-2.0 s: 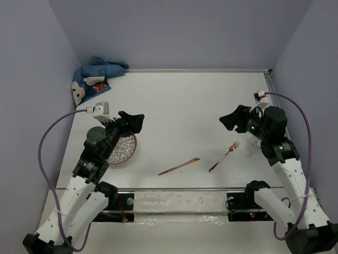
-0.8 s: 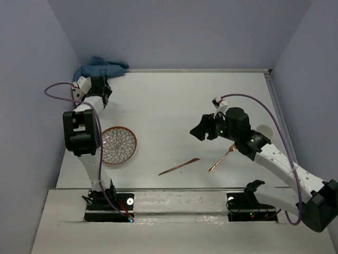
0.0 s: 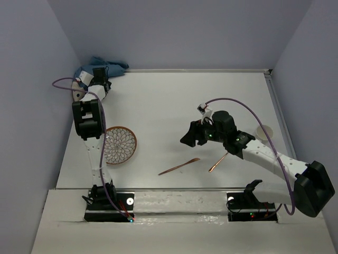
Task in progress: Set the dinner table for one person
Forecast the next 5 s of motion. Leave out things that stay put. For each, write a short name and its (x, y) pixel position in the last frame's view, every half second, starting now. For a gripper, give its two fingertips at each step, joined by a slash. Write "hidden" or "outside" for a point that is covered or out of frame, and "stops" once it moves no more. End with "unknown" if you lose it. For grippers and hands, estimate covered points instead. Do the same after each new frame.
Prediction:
blue patterned placemat: (96, 78) (96, 78) (99, 78) (133, 78) (172, 93) (160, 95) (151, 107) (150, 106) (148, 107) (151, 104) (174, 80)
robot's left gripper: (102, 94)/(106, 86) (103, 93)/(105, 88) (108, 86)/(108, 86) (159, 54)/(159, 54) (169, 49)/(169, 49) (145, 58)/(145, 58) (141, 76)/(141, 76) (128, 88)/(128, 88) (126, 101)/(126, 101) (129, 94)/(129, 94) (125, 62)/(125, 62)
robot's right gripper: (180, 141)/(187, 137) (178, 141)/(185, 138) (178, 141)/(185, 138) (182, 127)/(190, 125) (198, 114)/(209, 114) (188, 113)/(199, 113) (172, 112)/(181, 110) (171, 116)/(181, 117) (163, 114)/(170, 116) (165, 95)/(165, 95) (202, 55)/(202, 55)

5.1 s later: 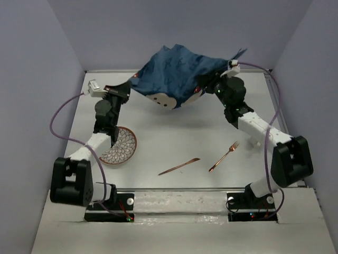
blue patterned placemat: (178, 76) (176, 102) (175, 107) (175, 107) (175, 107) (173, 109) (175, 110) (177, 110) (180, 105) (181, 91) (186, 81)
robot's left gripper: (129, 80)/(129, 80) (124, 111)/(131, 101) (121, 114)/(129, 105) (121, 117)/(128, 109) (127, 111)/(127, 111) (126, 112)/(126, 112) (131, 108)/(131, 108) (130, 108)/(130, 108) (123, 76)/(123, 76) (111, 56)/(111, 56) (121, 43)/(121, 43)
robot's right gripper: (197, 75)/(203, 77) (201, 108)/(209, 111) (209, 125)/(218, 128) (210, 130)/(218, 132) (211, 130)/(223, 135) (214, 131)/(221, 136) (220, 127)/(225, 132) (223, 127)/(223, 127) (245, 82)/(245, 82) (263, 57)/(263, 57) (255, 37)/(255, 37)

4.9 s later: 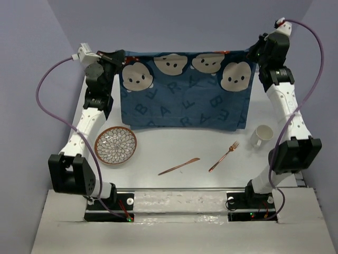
blue patterned placemat: (186, 90) (184, 70) (182, 102) (181, 110) (182, 114) stops
floral plate with brown rim: (116, 146) (116, 146) (116, 146) (116, 146) (116, 146) (116, 146) (115, 146) (113, 147) (109, 158) (147, 104) (174, 104)
robot's left gripper: (121, 50)/(121, 50) (123, 65)/(123, 65) (132, 115)/(132, 115) (131, 122)/(131, 122) (121, 115)/(128, 108) (109, 95)/(121, 90) (110, 104)/(128, 104) (110, 107)/(128, 107) (85, 111)/(105, 106) (95, 111)/(114, 107) (124, 117)/(133, 114)
robot's right gripper: (253, 47)/(253, 47) (253, 56)/(253, 56) (235, 121)/(235, 121) (236, 130)/(236, 130) (231, 125)/(237, 129) (176, 139)/(184, 139) (133, 148)/(140, 148) (128, 151)/(129, 151) (124, 155)/(124, 155) (166, 106)/(166, 106) (196, 109)/(196, 109)

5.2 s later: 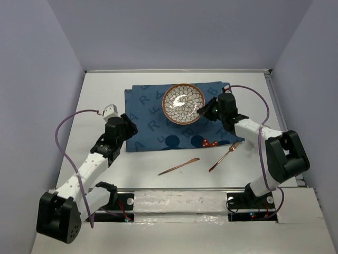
floral plate with brown rim: (183, 104) (183, 106) (181, 108) (178, 108) (177, 110) stops
copper fork: (224, 156) (224, 156) (224, 156) (224, 156) (224, 156) (224, 156) (224, 156) (224, 156) (223, 157) (208, 151) (170, 127)
robot's left gripper: (126, 129)/(135, 124) (126, 132)/(131, 129) (129, 125)/(129, 125) (124, 127)/(124, 127) (120, 122)/(120, 121) (117, 104)/(123, 100) (126, 112)/(142, 116) (127, 119)/(144, 126) (129, 120)/(145, 127) (129, 120)/(145, 127) (116, 119)/(134, 121)
robot's right gripper: (197, 111)/(197, 111) (197, 112)/(197, 112) (195, 114)/(195, 114) (192, 114)/(192, 114) (190, 115)/(191, 115) (192, 108)/(198, 112) (219, 139)/(226, 143) (225, 155)/(231, 158) (226, 154)/(227, 154) (217, 158)/(217, 158) (166, 118)/(166, 118)

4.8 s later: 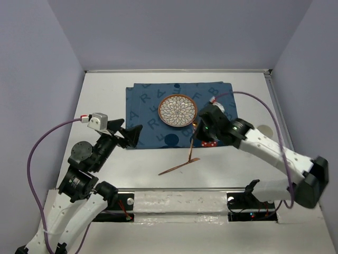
copper fork: (193, 141) (150, 116) (148, 119) (151, 118) stops
copper knife: (180, 166) (180, 166) (180, 166) (180, 166) (180, 166) (180, 166) (180, 166) (185, 162) (202, 140) (204, 117) (203, 111)
robot's left gripper: (124, 119)/(142, 124) (114, 119)/(132, 120) (116, 119)/(135, 120) (118, 119)/(136, 120) (118, 119)/(136, 120) (120, 120)/(138, 122) stops
robot's right gripper: (194, 135)/(194, 135) (150, 113)/(150, 113) (149, 115)/(149, 115) (148, 115)/(153, 116) (155, 130)/(160, 130) (170, 167)/(180, 167) (173, 166)/(181, 168) (183, 169)/(183, 169) (198, 154)/(198, 154) (208, 111)/(208, 111) (203, 113)/(203, 113)

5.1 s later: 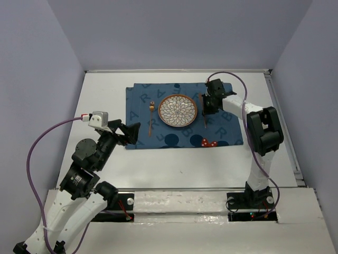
white mug: hidden hidden hidden (261, 136) (259, 128) (256, 117) (229, 96) (221, 89) stops
robot's right gripper: (203, 114)/(203, 114) (203, 115)/(206, 115) (210, 108)/(215, 108) (258, 115)/(264, 118) (256, 126)/(260, 128) (258, 120)/(258, 120) (224, 87)/(224, 87) (217, 84)/(217, 84) (212, 82)/(224, 81) (207, 100)/(222, 99) (214, 130)/(225, 129)

